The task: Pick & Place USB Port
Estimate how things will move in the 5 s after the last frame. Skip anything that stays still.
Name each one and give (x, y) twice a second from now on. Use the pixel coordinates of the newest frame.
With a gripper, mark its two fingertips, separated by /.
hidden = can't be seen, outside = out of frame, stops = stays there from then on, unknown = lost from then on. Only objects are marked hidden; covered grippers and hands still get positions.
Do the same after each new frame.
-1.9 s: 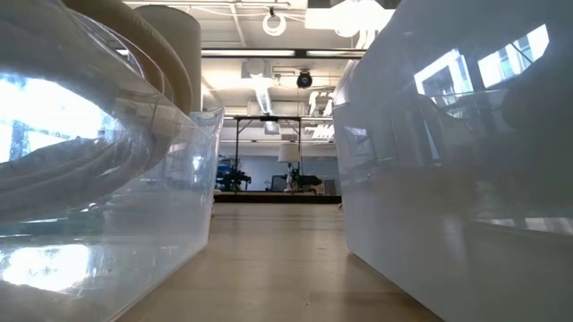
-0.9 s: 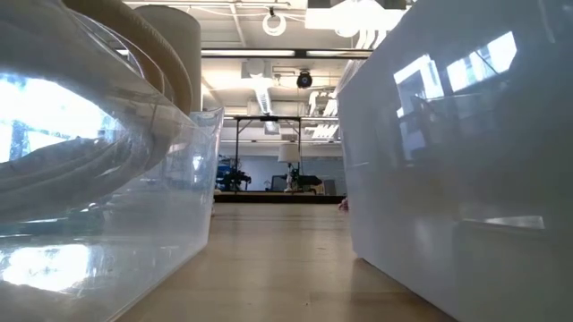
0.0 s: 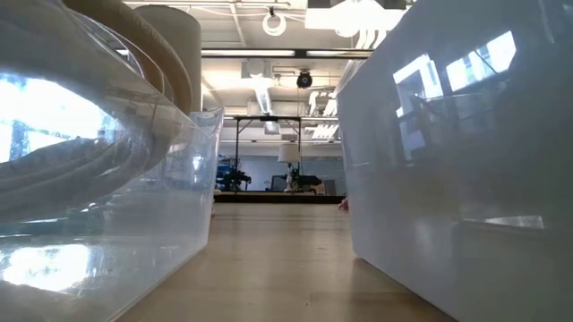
white braided cable with USB plug: (170, 206) (170, 206) (170, 206) (170, 206) (170, 206) (170, 206) (170, 206) (170, 206) (170, 206) (170, 206) (164, 179)
left gripper: outside outside outside outside outside (121, 143)/(175, 143) (128, 168)/(178, 168) (136, 184)/(177, 184) (144, 195)/(175, 195) (152, 207)/(172, 207) (152, 179)/(170, 179)

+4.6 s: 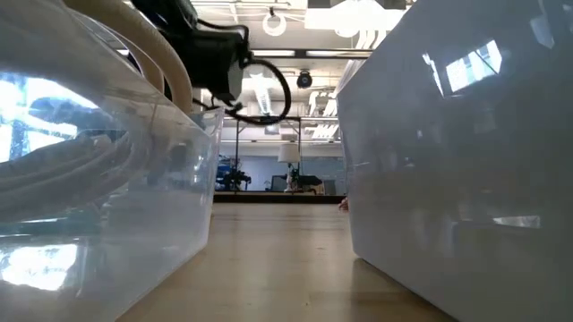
clear plastic bin: (94, 179) (94, 179) (94, 179) (94, 179) (94, 179) (94, 179) (91, 183) (87, 191) stops
coiled white braided cable: (90, 107) (90, 107) (90, 107) (90, 107) (90, 107) (90, 107) (73, 111) (45, 118) (45, 132) (43, 138) (45, 139)
white braided cable with USB plug: (170, 206) (163, 172) (167, 36) hidden hidden hidden hidden (31, 9) (79, 31) (97, 38) (132, 50)
left gripper: (154, 209)/(172, 209) (151, 171)/(169, 171) outside outside outside outside outside outside outside outside outside

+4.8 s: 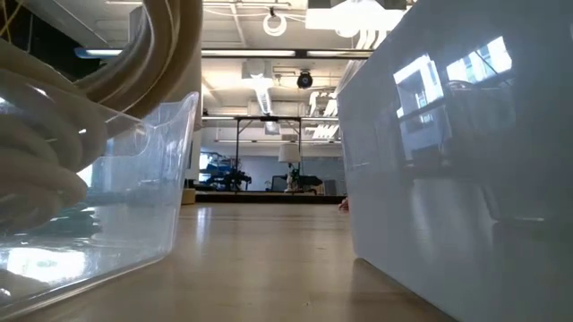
white braided cable with USB plug: (116, 54) (157, 45) stops
left gripper: outside outside outside (45, 107)/(90, 107) (76, 127)/(117, 127) (76, 134)/(112, 134) (49, 121)/(90, 121) (45, 130)/(85, 130) (48, 141)/(85, 141) (51, 151)/(87, 151) (53, 156)/(87, 156)

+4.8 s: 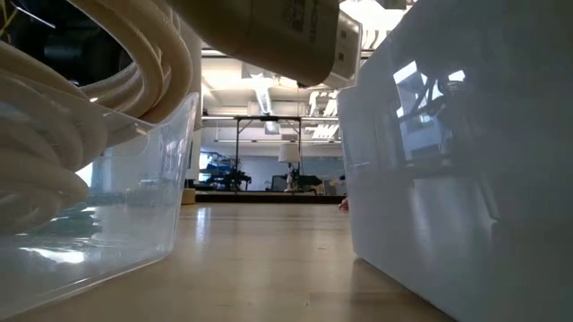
left gripper: (54, 157)/(90, 157) (51, 154)/(82, 154) (49, 152)/(76, 152) outside outside outside outside outside outside outside outside

